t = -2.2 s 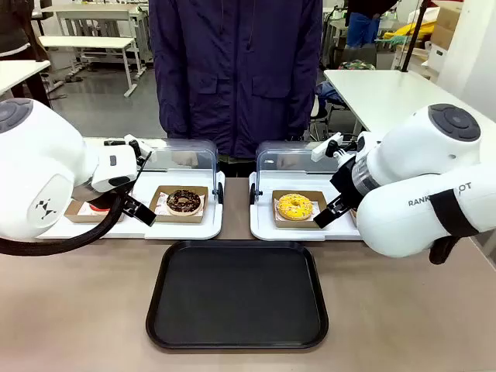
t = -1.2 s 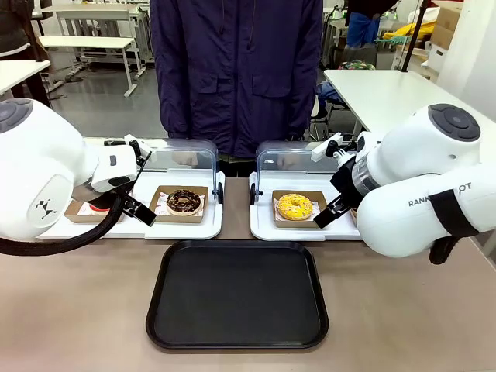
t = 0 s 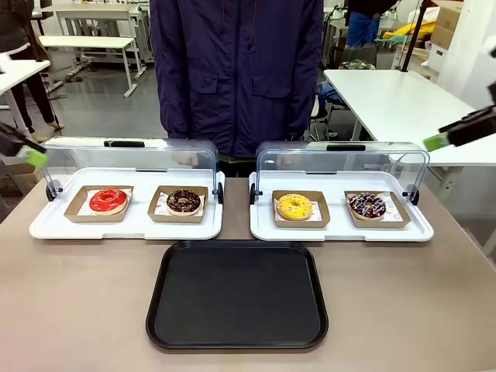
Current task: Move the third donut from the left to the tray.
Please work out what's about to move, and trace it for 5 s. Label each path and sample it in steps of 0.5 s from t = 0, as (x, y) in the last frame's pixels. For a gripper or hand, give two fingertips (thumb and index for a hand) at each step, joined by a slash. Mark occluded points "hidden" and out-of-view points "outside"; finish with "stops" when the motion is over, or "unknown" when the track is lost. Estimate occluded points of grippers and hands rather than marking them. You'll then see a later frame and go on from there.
robot's left gripper: (43, 163)/(44, 153) outside outside outside stops
robot's right gripper: (441, 134)/(426, 143) outside outside outside outside stops

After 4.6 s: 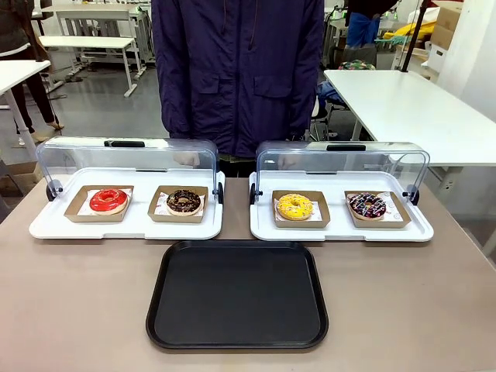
hand on the left: (196, 164)/(191, 167) (196, 164)/(191, 167) (196, 164)/(191, 167) (196, 165)/(191, 168) (196, 165)/(191, 168) (196, 165)/(190, 168) (194, 165)/(189, 168) (193, 165)/(188, 168) (190, 165)/(184, 168) (180, 165)/(174, 169) (171, 166)/(165, 170)
hand on the right: (280, 165)/(285, 168) (280, 165)/(285, 168) (280, 165)/(285, 168) (280, 165)/(286, 168) (281, 165)/(286, 168) (284, 158)/(288, 164) (291, 141)/(295, 155) (299, 123)/(301, 145) (295, 126)/(298, 148) stops

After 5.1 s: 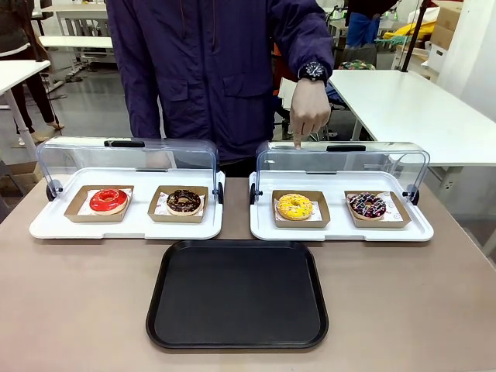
hand on the left: (169, 166)/(163, 170) (184, 166)/(178, 169) (191, 166)/(184, 170) stops
robot's right gripper: outside outside (419, 131)/(422, 150) (368, 162)/(374, 189) (375, 161)/(382, 187) (349, 181)/(354, 206) (327, 199)/(330, 224) (320, 201)/(322, 227) (319, 201)/(321, 228) (320, 202)/(322, 229) (321, 206)/(323, 232)

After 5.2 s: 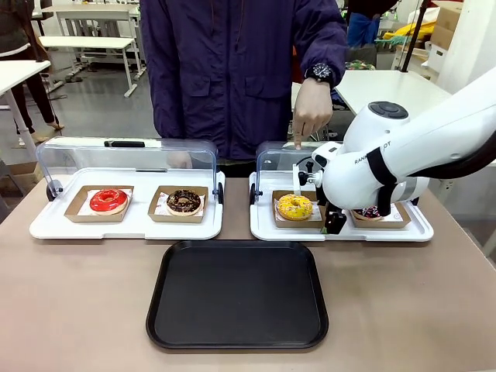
yellow donut in a paper box: (299, 208) (299, 208) (298, 208) (299, 205) (300, 204) (306, 190) (308, 183) (304, 188) (300, 191) (286, 204) (264, 224)
hand on the right: (294, 127)/(298, 148) (294, 127)/(298, 148) (294, 127)/(298, 148) (291, 124)/(295, 145) (281, 147)/(285, 157) (277, 165)/(282, 168) stops
robot's right gripper: (321, 206)/(323, 233) (317, 220)/(318, 226) (318, 224)/(318, 225) (319, 224)/(319, 225) (320, 224)/(320, 225) (328, 207)/(328, 208) (332, 203)/(332, 203) (329, 213)/(329, 213) (324, 217)/(324, 217) (321, 219)/(321, 220) (289, 252)/(289, 253)

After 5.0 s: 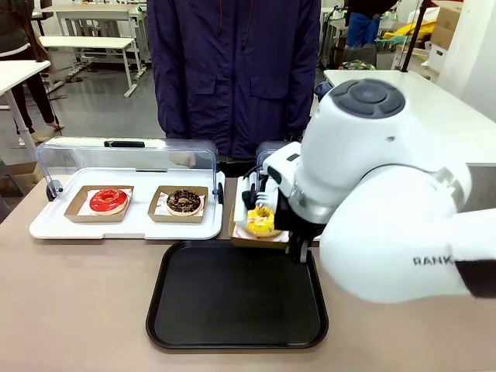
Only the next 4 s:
yellow donut in a paper box: (264, 224) (246, 253) (238, 268) (238, 277) (239, 280) stops
robot's right gripper: (289, 252)/(289, 253) (273, 281)/(273, 282) (265, 294)/(265, 295) (264, 305)/(264, 306) (264, 310)/(264, 311) (264, 304)/(264, 317) (266, 277)/(264, 311) (287, 245)/(286, 288) (288, 247)/(288, 291)

